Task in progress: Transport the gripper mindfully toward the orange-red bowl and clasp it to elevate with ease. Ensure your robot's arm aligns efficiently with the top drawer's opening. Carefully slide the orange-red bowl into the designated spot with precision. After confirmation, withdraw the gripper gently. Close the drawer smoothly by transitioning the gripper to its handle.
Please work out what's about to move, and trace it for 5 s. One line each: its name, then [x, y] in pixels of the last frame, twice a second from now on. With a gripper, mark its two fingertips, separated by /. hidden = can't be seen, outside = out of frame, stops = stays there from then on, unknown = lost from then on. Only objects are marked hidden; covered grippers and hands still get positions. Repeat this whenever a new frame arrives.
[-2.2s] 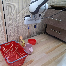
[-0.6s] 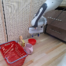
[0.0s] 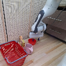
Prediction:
orange-red bowl: [32, 42] [32, 42] [32, 41] [32, 41] [32, 36] [32, 31] [34, 24] [36, 17] [39, 9] [44, 2] [49, 0]
gripper: [39, 40]/[34, 41] [39, 41]/[34, 42] [38, 41]/[34, 42] [36, 42]/[35, 42] [36, 38]/[35, 38] [36, 32]/[36, 32] [38, 25]/[37, 25] [40, 18]/[40, 18] [44, 11]/[44, 11] [49, 3]/[49, 3] outside

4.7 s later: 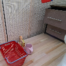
orange-red bowl: [46, 0] [51, 0] [55, 2] [57, 3] [57, 6] hidden hidden hidden hidden hidden hidden
gripper: [52, 0]/[51, 0] outside [61, 2]/[61, 2] [63, 3]/[63, 3] [63, 5]/[62, 5] [64, 5]/[60, 5] [64, 3]/[57, 3] [63, 2]/[55, 2] [62, 1]/[54, 2] [62, 1]/[54, 3] [60, 2]/[53, 5]

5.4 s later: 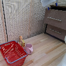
brown fabric drawer with metal handle: [56, 18] [56, 18] [56, 18] [56, 18] [56, 18] [56, 18] [56, 18] [57, 18] [58, 18] [59, 17] [61, 17]
gripper: [57, 5]/[50, 9] [54, 7]/[48, 12] [53, 8]/[47, 13] [53, 10]/[48, 16] [52, 13]/[48, 19] [52, 16]/[49, 22] [55, 14]/[51, 20] [55, 15]/[52, 20] [57, 17]/[56, 18] [58, 16]/[57, 17] [60, 16]/[59, 17]

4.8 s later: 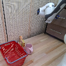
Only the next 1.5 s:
brown fabric drawer with metal handle: [60, 17] [62, 16] stops
gripper: [59, 16]/[58, 17] [61, 15]/[61, 16] [62, 16]/[61, 17] [61, 15]/[58, 19]

